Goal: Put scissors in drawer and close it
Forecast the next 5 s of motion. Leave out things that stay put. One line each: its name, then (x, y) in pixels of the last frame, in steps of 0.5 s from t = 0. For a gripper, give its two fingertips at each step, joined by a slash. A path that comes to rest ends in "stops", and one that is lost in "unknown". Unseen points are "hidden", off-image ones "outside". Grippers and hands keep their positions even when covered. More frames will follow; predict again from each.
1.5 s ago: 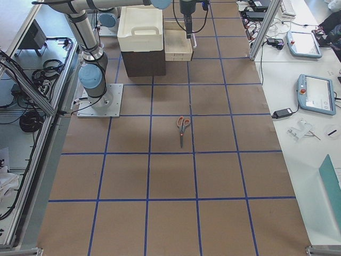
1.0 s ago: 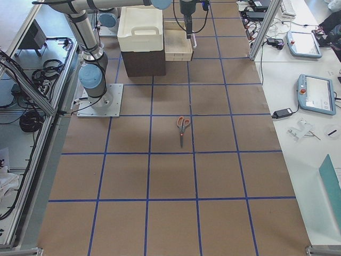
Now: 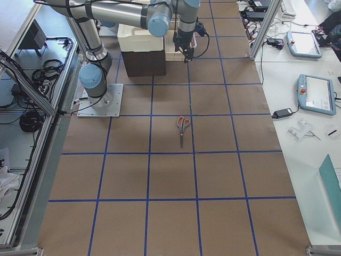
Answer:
left gripper: (186, 62)/(177, 52) (185, 85)/(173, 77) (184, 108)/(168, 101) (184, 118)/(168, 114) (185, 125)/(168, 124) (185, 130)/(169, 130) (186, 131)/(171, 131) (187, 132)/(172, 132) (186, 132)/(174, 132) (185, 132)/(175, 132) (185, 132)/(177, 132)

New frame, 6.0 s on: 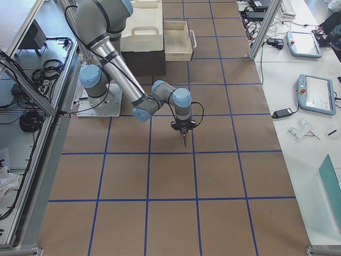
orange-handled scissors: (184, 130) (188, 120) (192, 111) (194, 99) (192, 77) (190, 55) (185, 44) (181, 38) (180, 34) stops
left gripper: (185, 133)/(182, 133) (189, 124)/(186, 124) (194, 114)/(190, 114) (196, 102)/(193, 102) (194, 80)/(191, 80) (192, 58)/(189, 58) (187, 48)/(184, 48) (183, 41)/(180, 41) (181, 36)/(178, 36) stops

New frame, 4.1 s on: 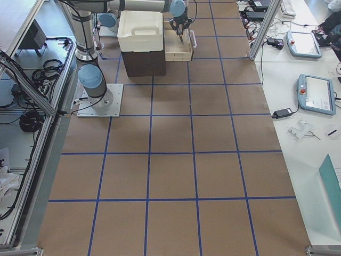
orange-handled scissors: (180, 33) (179, 33) (177, 36) (176, 39) stops
left gripper: (181, 35)/(178, 35) (180, 36)/(177, 36) (180, 37)/(175, 36) (179, 38)/(172, 38) (181, 37)/(172, 37) (183, 36)/(172, 35) (185, 34)/(173, 34) (188, 34)/(175, 31) (190, 34)/(177, 29) (191, 35)/(179, 28) (190, 34)/(182, 27)

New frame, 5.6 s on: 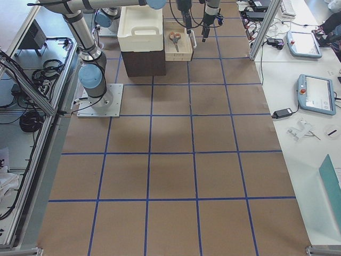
orange-handled scissors: (175, 41) (175, 41) (175, 41) (175, 41) (174, 41) (173, 41) (172, 41) (172, 41) (171, 41) (171, 41) (168, 41)
wooden drawer with white handle: (178, 41) (178, 41) (178, 41) (178, 41) (177, 41) (176, 41) (175, 41) (174, 41) (174, 41) (173, 41) (170, 41)
left gripper: (189, 34)/(184, 27) (186, 35)/(183, 28) (183, 36)/(182, 28) stops
right gripper: (204, 42)/(202, 35) (200, 41)/(199, 35) (197, 41)/(196, 34) (196, 40)/(195, 34) (195, 39)/(194, 33) (194, 39)/(193, 33) (193, 38)/(192, 32) (192, 37)/(191, 31) (192, 37)/(190, 31) (191, 37)/(190, 31) (188, 35)/(187, 30)

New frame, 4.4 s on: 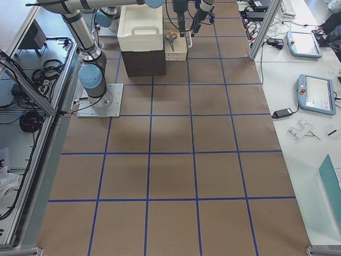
wooden drawer with white handle: (173, 41) (170, 41) (168, 41) (166, 41) (163, 41) (161, 41) (158, 41) (156, 41) (152, 41) stops
right gripper: (192, 37)/(190, 31) (189, 36)/(187, 30) (186, 35)/(185, 29) (184, 34)/(183, 29) (182, 34)/(180, 28) (179, 34)/(178, 28) (177, 34)/(175, 28) (175, 34)/(173, 28) (172, 35)/(170, 28) (173, 35)/(172, 27) (175, 34)/(174, 26)

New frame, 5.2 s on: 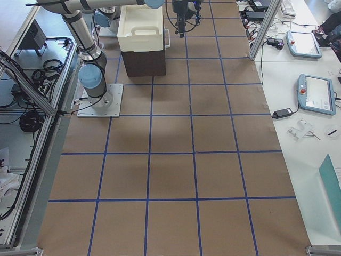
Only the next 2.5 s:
right gripper: (176, 34)/(175, 26) (191, 17)/(189, 10) outside outside outside outside

